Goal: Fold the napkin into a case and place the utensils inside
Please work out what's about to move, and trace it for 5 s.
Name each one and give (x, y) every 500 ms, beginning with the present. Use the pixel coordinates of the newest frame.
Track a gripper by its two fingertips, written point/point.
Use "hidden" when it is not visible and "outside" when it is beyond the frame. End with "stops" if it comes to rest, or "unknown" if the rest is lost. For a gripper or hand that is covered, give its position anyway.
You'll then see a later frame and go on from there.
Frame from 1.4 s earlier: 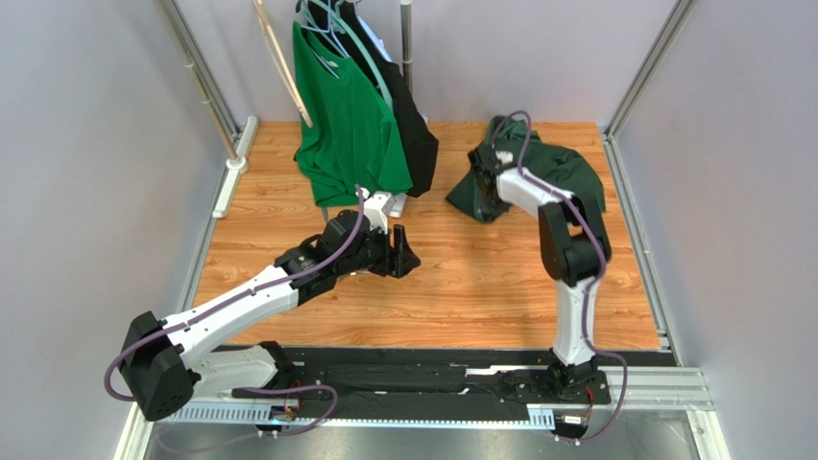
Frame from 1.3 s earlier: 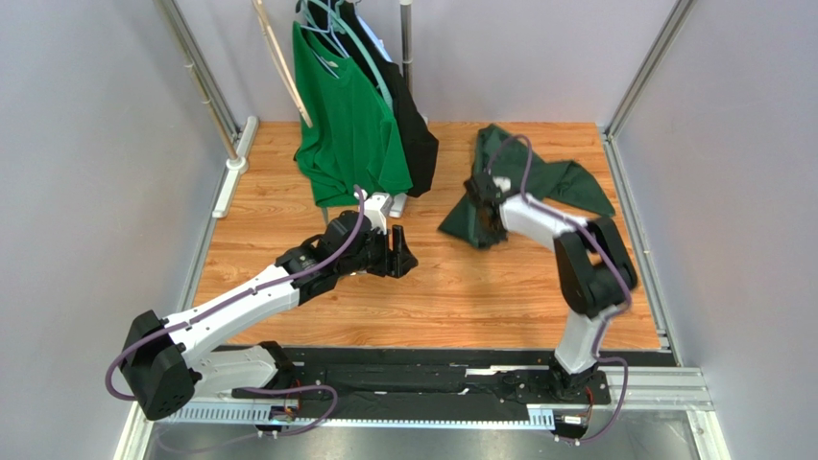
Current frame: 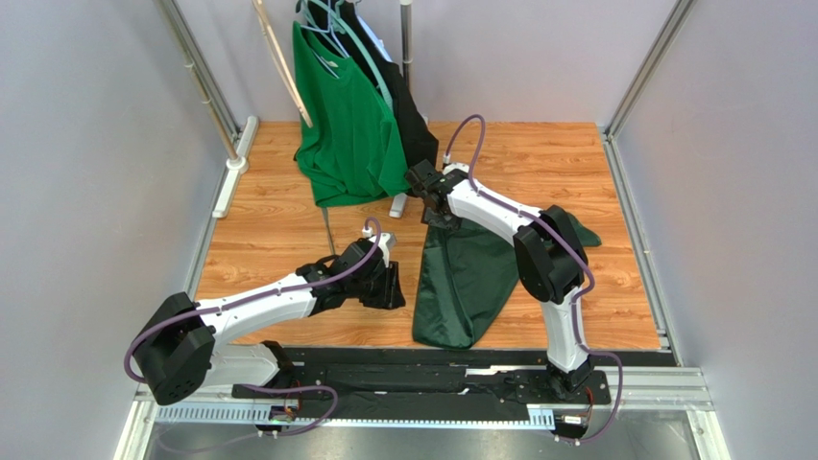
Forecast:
dark green napkin: (483, 265) (483, 265) (482, 264) (478, 257) (493, 250) (496, 250) (499, 250) (507, 251) (528, 256) (475, 254) (478, 248)
robot's left gripper: (394, 301)/(404, 303) (395, 302)/(405, 303) (413, 294)/(419, 295) (447, 268)/(453, 268) (420, 258)/(438, 262) (399, 307)/(416, 308) (405, 312)/(421, 310) (427, 291)/(427, 291) (419, 173)/(419, 173) (438, 76)/(438, 76) (470, 165)/(470, 165)
robot's right gripper: (439, 223)/(454, 227) (449, 226)/(459, 229) (469, 230)/(469, 230) (552, 246)/(552, 246) (561, 268)/(561, 268) (558, 271)/(558, 271) (558, 272)/(558, 272) (573, 271)/(573, 271) (663, 251)/(663, 251) (670, 197)/(670, 197) (619, 232)/(619, 232)

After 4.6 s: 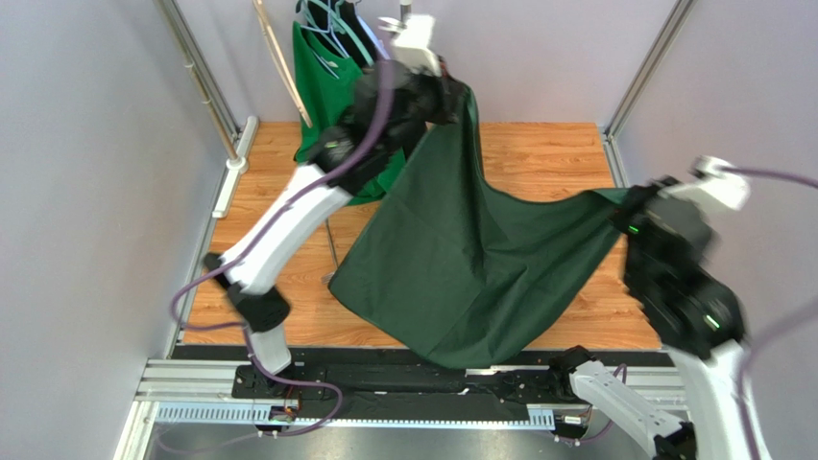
dark green napkin: (465, 254) (480, 247) (497, 240) (504, 238) stops
robot's left gripper: (463, 84)/(463, 84) (472, 160)/(472, 160) (461, 128)/(461, 128) (447, 145)/(476, 147) (499, 183)/(516, 191) (461, 247)/(476, 252) (455, 250)/(455, 250) (451, 250)/(451, 250) (453, 251)/(453, 251) (443, 254)/(450, 255) (453, 249)/(459, 250)
robot's right gripper: (636, 188)/(636, 188) (616, 229)/(616, 229) (611, 201)/(611, 201) (595, 190)/(619, 207) (539, 222)/(554, 233) (563, 243)/(579, 255) (504, 163)/(505, 164) (475, 161)/(475, 161) (447, 139)/(447, 139) (493, 151)/(496, 155) (535, 215)/(546, 222)

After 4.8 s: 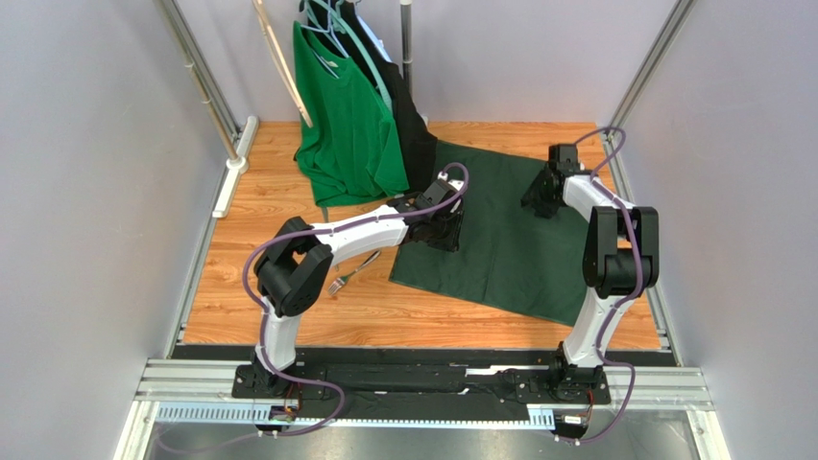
dark green napkin: (504, 232) (512, 232) (523, 230) (528, 229) stops
robot's left gripper: (451, 246)/(457, 248) (470, 238)/(476, 239) (462, 217)/(473, 219) (455, 252)/(466, 256) (439, 264)/(447, 266) (434, 258)/(442, 259) (400, 250)/(416, 249) (385, 264)/(403, 260) (404, 259)/(421, 257) (404, 262)/(420, 260) (421, 258)/(421, 258)
robot's right gripper: (527, 206)/(537, 213) (560, 218)/(570, 227) (565, 222)/(587, 241) (607, 304)/(615, 323) (602, 320)/(607, 336) (593, 325)/(597, 340) (597, 324)/(598, 326) (600, 315)/(600, 315) stops

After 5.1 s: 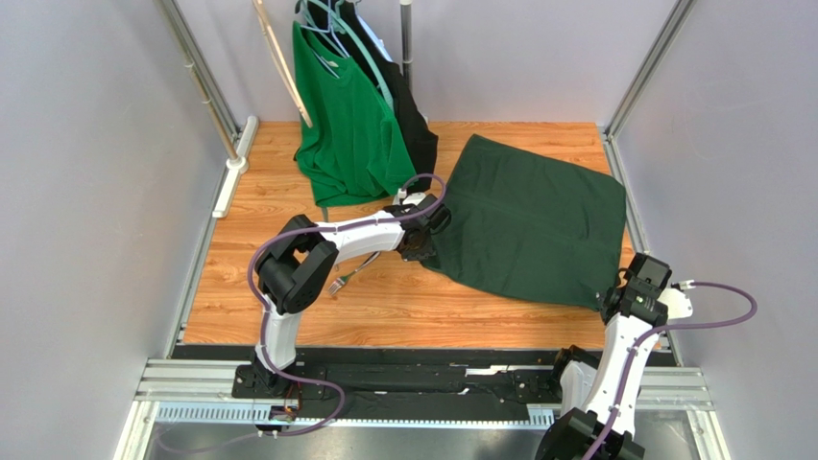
dark green napkin: (528, 223) (528, 230) (518, 243) (511, 249) (531, 230) (527, 204) (528, 214) (527, 210) (526, 201) (524, 192) (499, 228)
robot's left gripper: (421, 258)/(421, 258) (423, 199)/(423, 199) (398, 135)/(398, 135) (479, 134)/(479, 134) (474, 125)/(474, 125) (465, 132)/(465, 132) (447, 155)/(447, 155) (451, 155)/(451, 155) (458, 97)/(458, 97) (393, 59)/(393, 59) (443, 58)/(443, 58)
robot's right gripper: (605, 309)/(605, 309) (641, 257)/(641, 257) (702, 259)/(702, 259) (662, 211)/(662, 211) (635, 175)/(635, 175) (620, 176)/(620, 176) (627, 189)/(627, 189) (627, 203)/(627, 203) (688, 152)/(688, 152) (742, 221)/(742, 221) (692, 203)/(692, 203)

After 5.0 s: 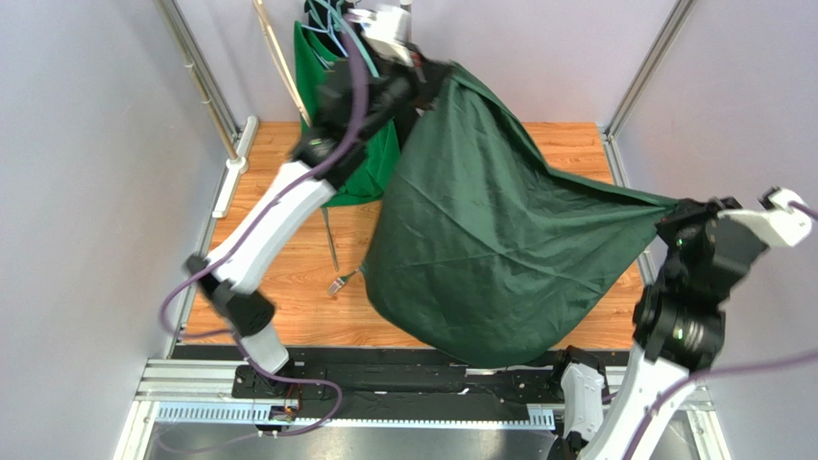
dark green napkin: (497, 232) (524, 246) (530, 224) (529, 231) (527, 243) (525, 247) stops
black shirt: (386, 104) (386, 103) (383, 101) (376, 102) (369, 103) (373, 103) (376, 103) (377, 104) stops
robot's left gripper: (453, 65)/(453, 65) (481, 144)/(481, 144) (473, 123)/(473, 123) (454, 169)/(454, 169) (440, 196)/(440, 196) (433, 218)/(433, 218) (432, 230)/(432, 230) (422, 238)/(436, 238) (444, 237)/(448, 237) (442, 243)/(444, 244) (448, 237)/(451, 237)
robot's right gripper: (689, 201)/(689, 201) (644, 200)/(644, 200) (639, 176)/(639, 176) (634, 215)/(634, 215) (626, 258)/(626, 258) (614, 286)/(614, 286) (609, 294)/(609, 294) (606, 287)/(624, 309) (600, 276)/(609, 287) (606, 268)/(623, 284) (606, 267)/(623, 281)

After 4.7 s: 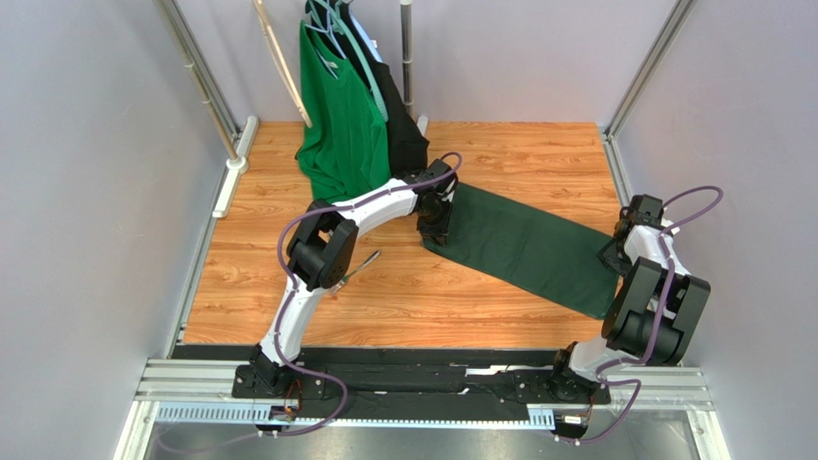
dark green napkin: (524, 248) (523, 248) (521, 248) (521, 247) (530, 250) (522, 250) (512, 247) (505, 245) (500, 243) stops
robot's left gripper: (442, 244)/(445, 244) (453, 231)/(456, 232) (456, 225)/(460, 226) (484, 229)/(485, 230) (518, 259)/(519, 259) (521, 268)/(523, 267) (449, 236)/(450, 236) (442, 259)/(443, 259) stops
robot's right gripper: (609, 267)/(625, 281) (603, 269)/(620, 284) (606, 267)/(613, 273) (605, 268)/(605, 268) (606, 253)/(606, 253) (585, 212)/(585, 212) (558, 213)/(558, 213) (512, 216)/(512, 216) (489, 220)/(489, 220) (481, 220)/(481, 220) (473, 227)/(473, 227)

